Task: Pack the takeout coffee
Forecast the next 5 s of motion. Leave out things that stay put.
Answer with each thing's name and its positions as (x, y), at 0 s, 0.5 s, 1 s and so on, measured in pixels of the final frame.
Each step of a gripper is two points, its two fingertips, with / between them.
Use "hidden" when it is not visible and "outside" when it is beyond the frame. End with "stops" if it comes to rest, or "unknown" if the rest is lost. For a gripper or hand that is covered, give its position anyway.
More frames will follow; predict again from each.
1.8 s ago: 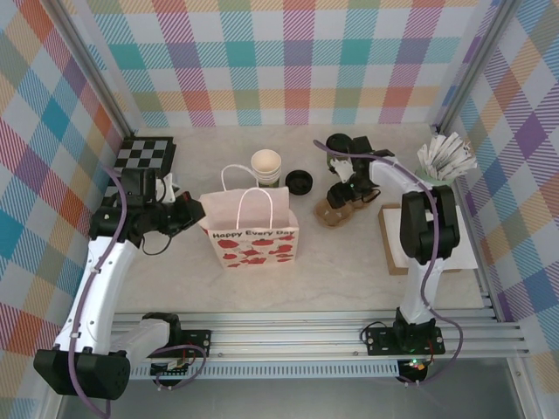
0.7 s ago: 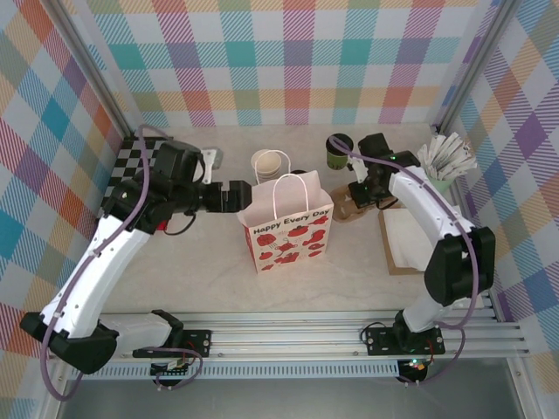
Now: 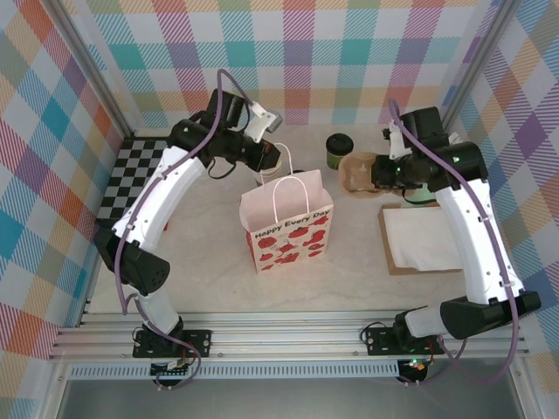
printed paper bag: (286, 221) (286, 222) (287, 224) (294, 224) (293, 224) (293, 224) (293, 224) (299, 222) (304, 221) (309, 222) (319, 224)
brown pulp cup carrier: (374, 175) (321, 174) (281, 178) (290, 198) (291, 196) (306, 177) (321, 157) (321, 161) (324, 161) (329, 159) (332, 160)
robot's left gripper: (279, 158)/(279, 158) (278, 161)/(278, 161) (273, 159)/(273, 159) (273, 157)/(273, 157) (271, 157)/(271, 157) (270, 158)/(273, 158) (223, 173)/(249, 181) (271, 206)/(291, 210) (270, 192)/(294, 197) (285, 188)/(305, 192) (298, 191)/(307, 194)
robot's right gripper: (375, 175)/(379, 176) (303, 169)/(305, 169) (279, 183)/(282, 183) (286, 202)/(289, 201) (286, 196)/(289, 195) (293, 175)/(296, 174) (316, 156)/(319, 156) (317, 160)/(320, 160) (316, 162)/(319, 162) (327, 156)/(330, 156) (326, 159)/(329, 159)

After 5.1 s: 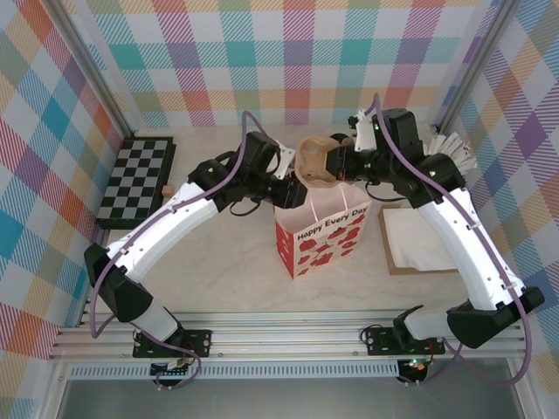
printed paper bag: (321, 225) (321, 224) (325, 224) (325, 225) (321, 228) (316, 232) (312, 235) (312, 235) stops
brown pulp cup carrier: (332, 161) (350, 157) (366, 155) (363, 162) (355, 169) (346, 176) (338, 178) (333, 171) (325, 180) (320, 193) (314, 205)
robot's left gripper: (295, 192)/(305, 196) (295, 201)/(312, 212) (311, 205)/(329, 210) (315, 194)/(330, 202) (317, 198)/(319, 200) (316, 202)/(317, 204) (312, 207)/(312, 207) (313, 210)/(313, 210) (311, 208)/(311, 208) (311, 209)/(311, 209) (305, 215)/(305, 215)
robot's right gripper: (325, 161)/(328, 161) (346, 155)/(349, 155) (362, 153)/(365, 154) (356, 163)/(358, 163) (349, 168)/(352, 169) (340, 180)/(342, 182) (334, 185)/(335, 188) (329, 175)/(331, 177) (324, 187)/(325, 190) (315, 188)/(316, 191) (317, 204)/(319, 207)

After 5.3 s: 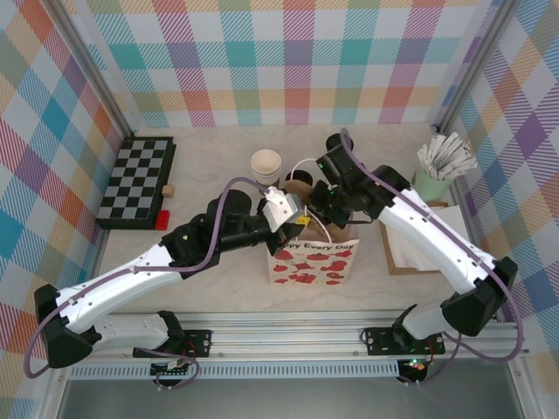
printed paper bag: (312, 239) (307, 243) (305, 245) (302, 243) (300, 241) (297, 234) (296, 227) (300, 231) (299, 228) (296, 223) (292, 220)
brown pulp cup carrier: (307, 209) (301, 218) (297, 224) (299, 222) (299, 220) (299, 224) (298, 226) (299, 224) hidden hidden hidden
robot's left gripper: (308, 219)/(308, 219) (301, 241)/(301, 241) (304, 241)/(306, 250) (232, 155)/(261, 176) (271, 178)/(280, 190) (258, 160)/(258, 160) (272, 164)/(272, 164) (266, 163)/(266, 163) (259, 160)/(259, 160) (261, 168)/(261, 168) (262, 154)/(262, 154)
robot's right gripper: (308, 211)/(311, 213) (308, 220)/(311, 221) (302, 227)/(306, 227) (303, 225)/(306, 224) (299, 221)/(302, 219) (302, 223)/(305, 222) (299, 231)/(302, 229) (298, 232)/(301, 230) (300, 241)/(302, 240) stops

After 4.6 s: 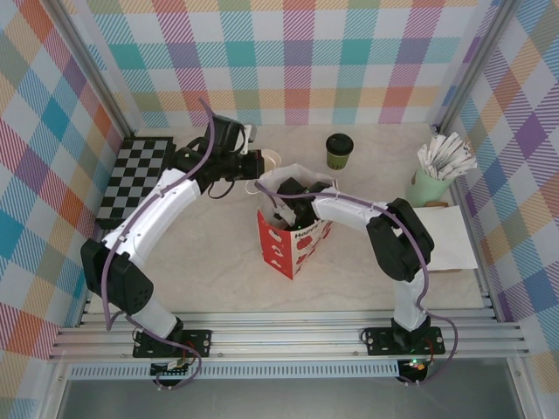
printed paper bag: (295, 222) (291, 219) (287, 217) (283, 215) (281, 214) (283, 217) (287, 222) (291, 227) (291, 223) (295, 221) (314, 232)
robot's left gripper: (262, 167)/(262, 167) (265, 152)/(265, 152) (261, 159)/(261, 159) (253, 152)/(253, 152) (252, 143)/(252, 143) (256, 148)/(256, 148) (266, 160)/(266, 160) (264, 160)/(264, 160) (241, 151)/(241, 151) (260, 172)/(260, 172) (265, 178)/(265, 178)
robot's right gripper: (297, 244)/(299, 243) (296, 243)/(298, 241) (291, 243)/(293, 241) (285, 243)/(287, 240) (282, 249)/(284, 242) (279, 255)/(288, 231) (267, 237)/(283, 214) (260, 223)/(278, 199) (263, 197)/(284, 170) (258, 170)/(287, 148) (241, 121)/(276, 100)

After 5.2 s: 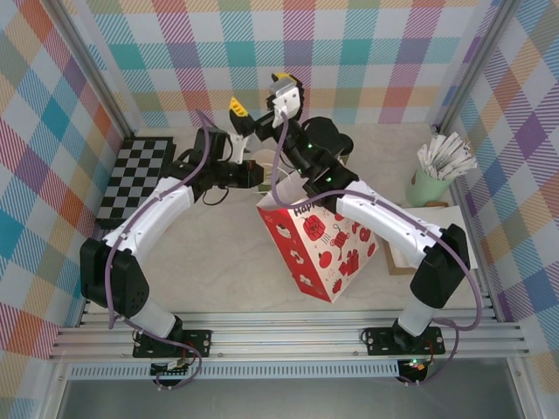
printed paper bag: (318, 235) (293, 215) (278, 207) (267, 208) (262, 208) (261, 209) (261, 210) (258, 219) stops
brown pulp cup carrier: hidden hidden (283, 219) (269, 208) (261, 206) (257, 208) (258, 209) (264, 224) hidden hidden hidden
stack of paper cups: (266, 172) (266, 172) (266, 172) (263, 171) (265, 168) (270, 164) (276, 160) (283, 158) stops
robot's left gripper: (264, 175)/(264, 175) (232, 168)/(232, 168) (240, 151)/(240, 152) (262, 147)/(262, 147) (265, 154)/(265, 154) (259, 165)/(259, 165) (255, 165)/(259, 168) (234, 161)/(250, 170) (207, 157)/(234, 168) (172, 140)/(207, 142) (160, 142)/(193, 129)
robot's right gripper: (234, 99)/(272, 78) (295, 78)/(331, 70) (299, 118)/(330, 115) (298, 156)/(324, 154) (286, 187)/(295, 182) (294, 195)/(294, 194) (305, 200)/(307, 199) (303, 214)/(305, 212) (297, 206)/(302, 204) (288, 173)/(322, 167) (331, 127)/(362, 128)

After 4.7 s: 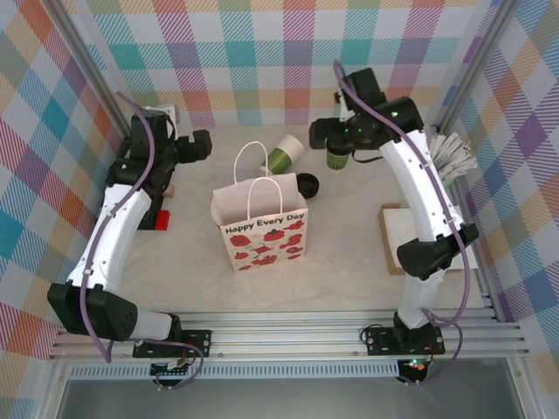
green cup with black lid: (339, 151) (339, 151) (339, 151) (339, 151) (338, 152) (340, 154) (342, 175) (343, 207) (343, 221) (345, 222) (348, 223)
robot's left gripper: (167, 142)/(202, 138) (169, 155)/(196, 136) (171, 156)/(197, 137) (173, 161)/(199, 143) (174, 163)/(201, 146) (176, 164)/(202, 148) (179, 164)/(206, 148) (169, 153)/(199, 136) (165, 165)/(196, 149) (166, 172)/(197, 156) (164, 174)/(195, 159)
robot's right gripper: (316, 140)/(351, 139) (330, 144)/(358, 142) (329, 142)/(356, 140) (329, 141)/(354, 146) (327, 136)/(350, 143) (327, 143)/(348, 149) (329, 158)/(350, 163) (328, 204)/(351, 208) (328, 211)/(354, 215) (332, 211)/(362, 212) (334, 219)/(364, 217)

